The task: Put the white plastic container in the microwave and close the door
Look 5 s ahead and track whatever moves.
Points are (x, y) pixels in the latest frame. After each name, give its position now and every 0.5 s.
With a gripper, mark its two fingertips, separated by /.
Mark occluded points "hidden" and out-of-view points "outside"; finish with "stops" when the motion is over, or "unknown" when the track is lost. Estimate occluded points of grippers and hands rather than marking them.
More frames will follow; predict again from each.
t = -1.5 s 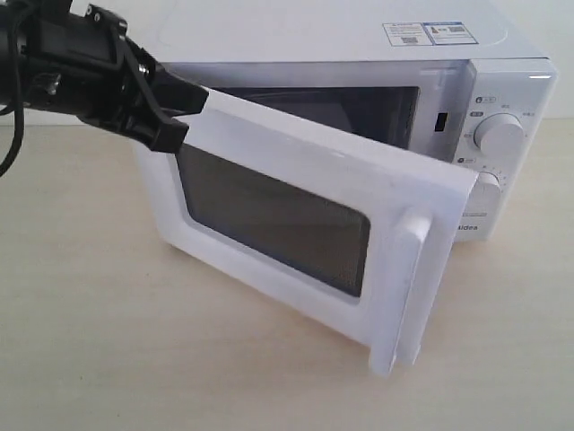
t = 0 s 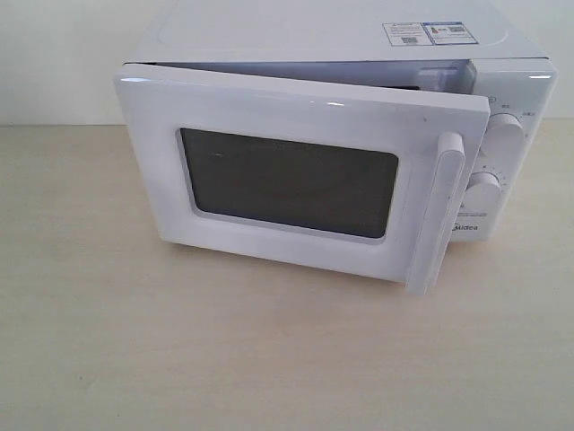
white microwave door: (300, 174) (300, 174) (300, 174) (300, 174) (300, 174) (300, 174) (300, 174) (300, 171) (297, 158) stops
robot's right gripper: outside outside outside outside (496, 55)/(497, 55) (413, 137)/(413, 137) (401, 124)/(401, 124) (406, 118)/(407, 118) (382, 93)/(383, 93) (401, 89)/(401, 89) (383, 65)/(384, 65)

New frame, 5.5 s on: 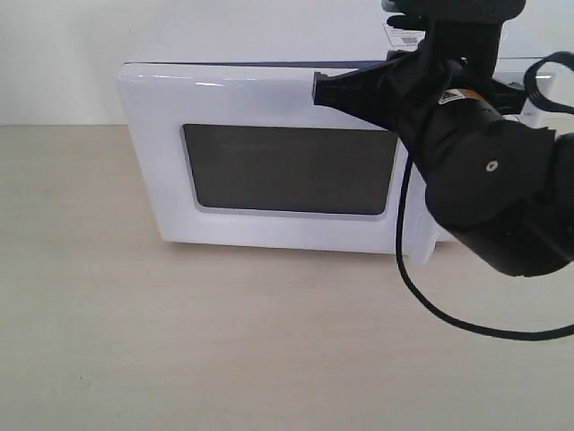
robot's right gripper: (393, 56)/(393, 56) (371, 60)/(372, 60) (400, 104)/(400, 104) (403, 95)/(404, 95) (395, 81)/(395, 81) (419, 80)/(419, 80) (460, 90)/(460, 90) (521, 20)/(521, 20) outside outside outside

